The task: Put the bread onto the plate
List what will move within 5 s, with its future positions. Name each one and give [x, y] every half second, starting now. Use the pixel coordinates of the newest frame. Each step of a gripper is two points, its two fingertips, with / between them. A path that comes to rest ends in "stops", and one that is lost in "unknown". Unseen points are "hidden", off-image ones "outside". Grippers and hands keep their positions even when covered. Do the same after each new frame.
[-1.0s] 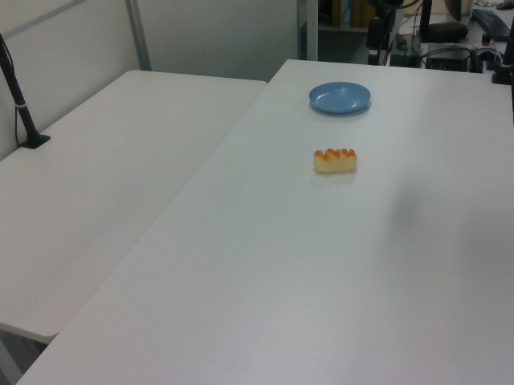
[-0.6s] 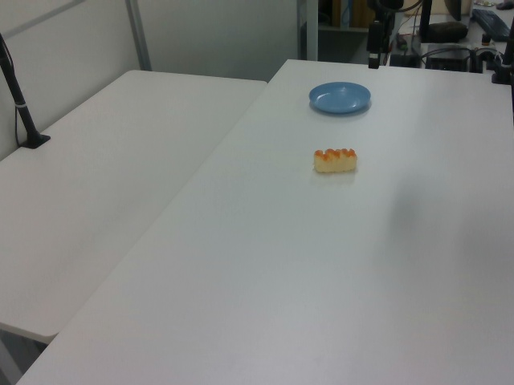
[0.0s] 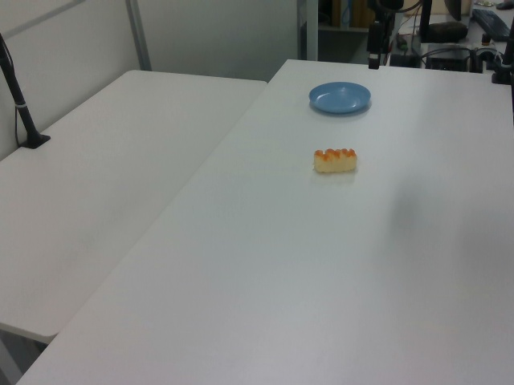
bread: [335, 160] [335, 160] [335, 160] [335, 160] [335, 160] [335, 160] [335, 160] [335, 158] [338, 111] [349, 74] [351, 81]
gripper: [382, 55]/[374, 70] [381, 55]/[375, 70] [383, 54]/[378, 70] [388, 53]/[384, 71] [384, 75]/[385, 94] [359, 111]/[358, 130] [344, 141]/[344, 160] [340, 158]/[339, 171] [341, 114]/[339, 119] [354, 76]/[351, 80] [355, 83]/[352, 87]

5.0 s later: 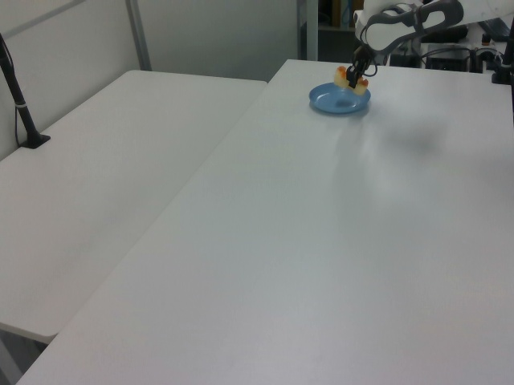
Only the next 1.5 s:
bread: [351, 81] [347, 90] [345, 96] [345, 96]
gripper: [355, 84]/[352, 87] [352, 93]/[347, 98] [356, 84]/[343, 99] [381, 56]/[365, 70]

